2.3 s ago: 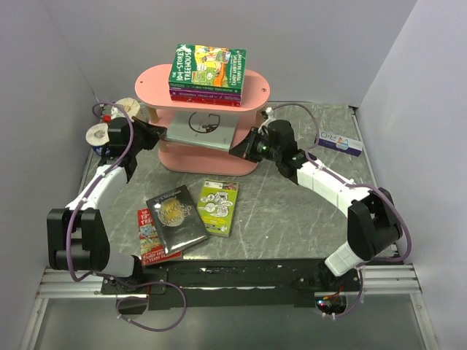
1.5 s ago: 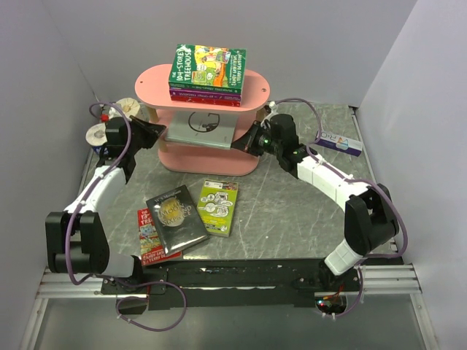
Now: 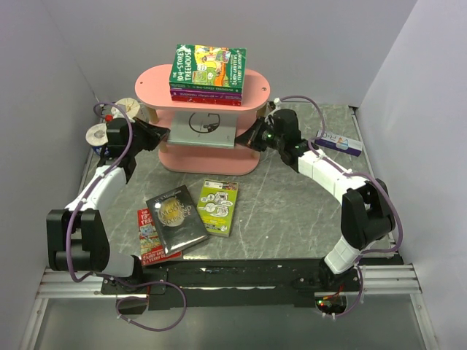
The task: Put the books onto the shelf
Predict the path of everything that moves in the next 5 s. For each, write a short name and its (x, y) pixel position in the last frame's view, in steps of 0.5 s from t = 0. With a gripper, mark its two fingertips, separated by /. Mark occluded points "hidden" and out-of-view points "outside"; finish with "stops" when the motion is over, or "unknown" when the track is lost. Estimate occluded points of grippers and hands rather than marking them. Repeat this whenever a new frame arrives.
black book with gold moon: (177, 219) (177, 219) (177, 219) (177, 219) (177, 219) (177, 218) (177, 218) (195, 221) (202, 228) (206, 227) (207, 223)
robot's left gripper: (168, 130)/(168, 130) (147, 138)/(153, 126) (158, 203)/(164, 193) (159, 219)/(163, 212) (157, 217)/(160, 211) (159, 214)/(160, 211) (159, 214)/(160, 211) (158, 215)/(166, 197) (174, 208)/(182, 196) (190, 204)/(190, 203) (193, 207)/(191, 207)
robot's right gripper: (236, 140)/(236, 140) (253, 145)/(253, 145) (214, 224)/(224, 224) (206, 230)/(217, 230) (196, 229)/(207, 230) (189, 240)/(197, 243) (192, 237)/(194, 238) (221, 236)/(222, 238) (234, 246)/(235, 246) (238, 240)/(238, 241) (241, 239)/(241, 240)

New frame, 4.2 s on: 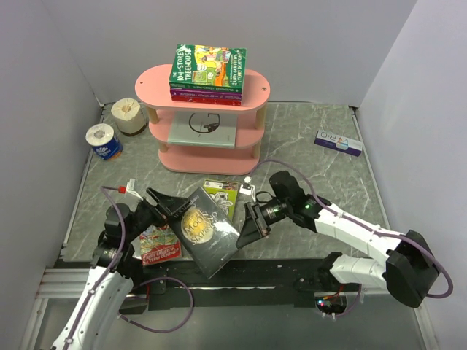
black book with gold moon: (204, 231) (206, 226) (207, 221) (205, 214) (210, 221) (217, 226) (218, 229) (218, 221) (218, 201) (217, 186) (218, 182)
robot's left gripper: (180, 208)/(187, 199) (192, 204)/(190, 204) (190, 203)/(187, 203) (187, 190)/(186, 188) (191, 201)/(194, 198) (196, 201)/(197, 201) (203, 211)/(201, 212) (204, 210)/(203, 210) (193, 187)/(192, 186) (195, 180)/(194, 178) (197, 177)/(196, 175)
robot's right gripper: (236, 245)/(237, 245) (239, 240)/(239, 240) (240, 232)/(240, 232) (240, 224)/(240, 223) (245, 225)/(245, 226) (257, 230)/(257, 231) (260, 232)/(259, 232) (258, 225)/(257, 225) (260, 207)/(266, 205) (260, 195)/(264, 197) (251, 191)/(252, 192)

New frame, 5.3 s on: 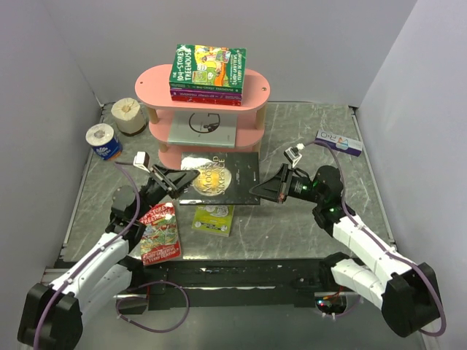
black book with gold moon: (220, 178) (215, 161) (213, 151) (214, 142) (213, 135) (210, 130) (207, 125) (208, 127) stops
robot's left gripper: (198, 173)/(198, 171) (172, 158)/(181, 145) (136, 178)/(147, 161) (137, 181)/(149, 164) (141, 181)/(153, 164) (147, 180)/(158, 164) (149, 180)/(160, 165) (152, 182)/(163, 167) (153, 183)/(165, 167) (155, 182)/(166, 167) (143, 157)/(153, 141)
robot's right gripper: (249, 191)/(249, 191) (245, 170)/(246, 171) (241, 162)/(242, 164) (241, 150)/(241, 152) (239, 144)/(239, 146) (235, 133)/(235, 136) (229, 133)/(230, 135) (228, 135)/(231, 141) (231, 137)/(237, 144) (238, 140)/(245, 146) (266, 146)/(271, 147)

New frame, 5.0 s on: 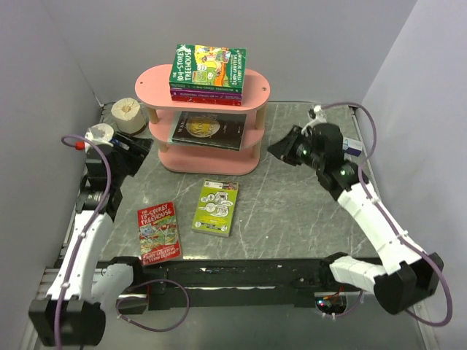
robot's left gripper: (142, 155)/(151, 140) (161, 124)/(161, 123) (163, 125)/(164, 122) (163, 126)/(165, 121) (169, 127)/(172, 122) (170, 128)/(172, 123) (169, 127)/(171, 123) (169, 127)/(171, 123) (168, 127)/(170, 123) (168, 127)/(170, 123) (159, 126)/(162, 121)
robot's right gripper: (269, 148)/(271, 149) (260, 149)/(260, 149) (246, 140)/(249, 142) (241, 136)/(244, 139) (240, 138)/(243, 140) (236, 137)/(239, 139) (234, 134)/(237, 136) (234, 132)/(237, 134) (232, 130)/(236, 132) (232, 130)/(236, 132) (236, 130)/(241, 133)

